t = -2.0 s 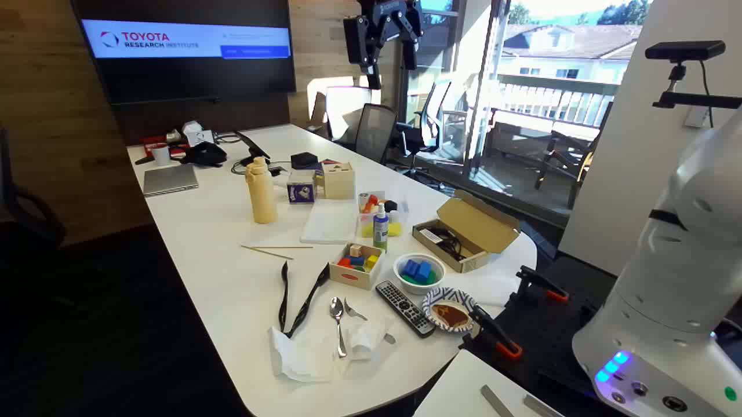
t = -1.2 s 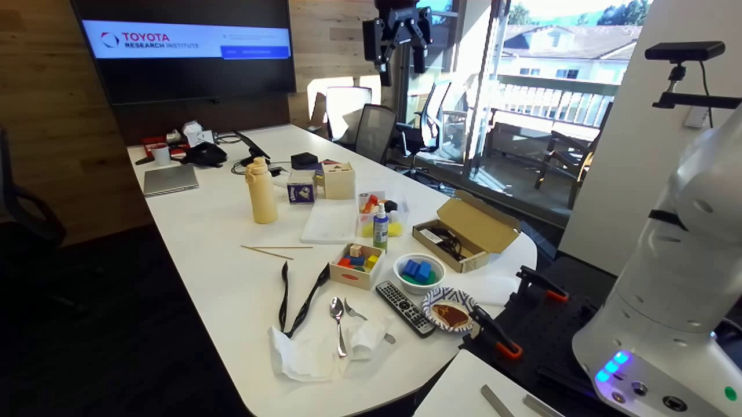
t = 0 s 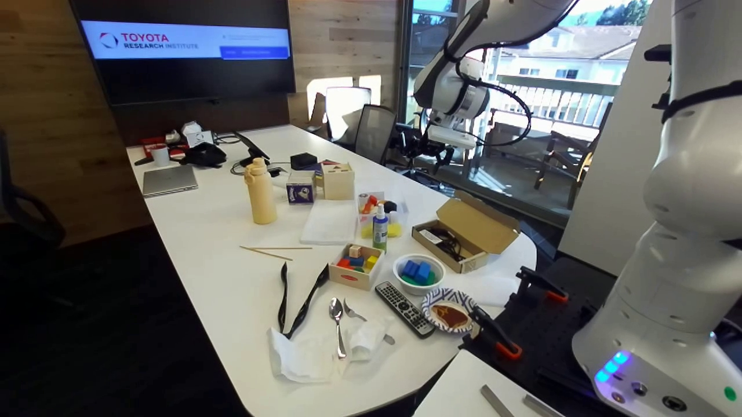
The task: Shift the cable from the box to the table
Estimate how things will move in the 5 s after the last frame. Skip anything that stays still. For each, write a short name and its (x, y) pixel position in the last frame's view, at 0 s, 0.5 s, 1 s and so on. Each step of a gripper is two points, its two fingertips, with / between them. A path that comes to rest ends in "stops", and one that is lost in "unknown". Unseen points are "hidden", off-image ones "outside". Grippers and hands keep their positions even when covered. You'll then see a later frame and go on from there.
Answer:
gripper: (433, 172)/(409, 167) (437, 176)/(412, 171) (442, 197)/(419, 191) (443, 218)/(422, 210) (449, 232)/(429, 224) (451, 240)/(433, 230) (452, 241)/(434, 231) (456, 244)/(439, 233) (457, 246)/(441, 235) (454, 244)/(442, 237) (444, 237)/(442, 235)

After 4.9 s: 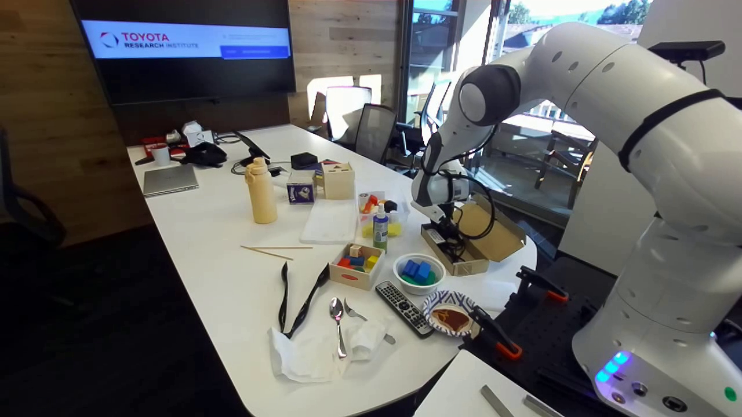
black power cable with adapter: (448, 243) (445, 242) (444, 234) (442, 222) (426, 191) (428, 151) (437, 129) (442, 121) (433, 133) (442, 162) (436, 196)
open brown cardboard box: (472, 237) (470, 236) (468, 236) (467, 234) (452, 229) (437, 231) stops
gripper: (445, 238)/(442, 236) (439, 232)/(439, 232) (437, 215)/(437, 215) (432, 186)/(432, 186) (425, 150)/(425, 150) (430, 99)/(430, 99) (443, 60)/(443, 60) (445, 56)/(445, 56) (439, 78)/(439, 78) (444, 104)/(444, 103) (446, 137)/(438, 130)

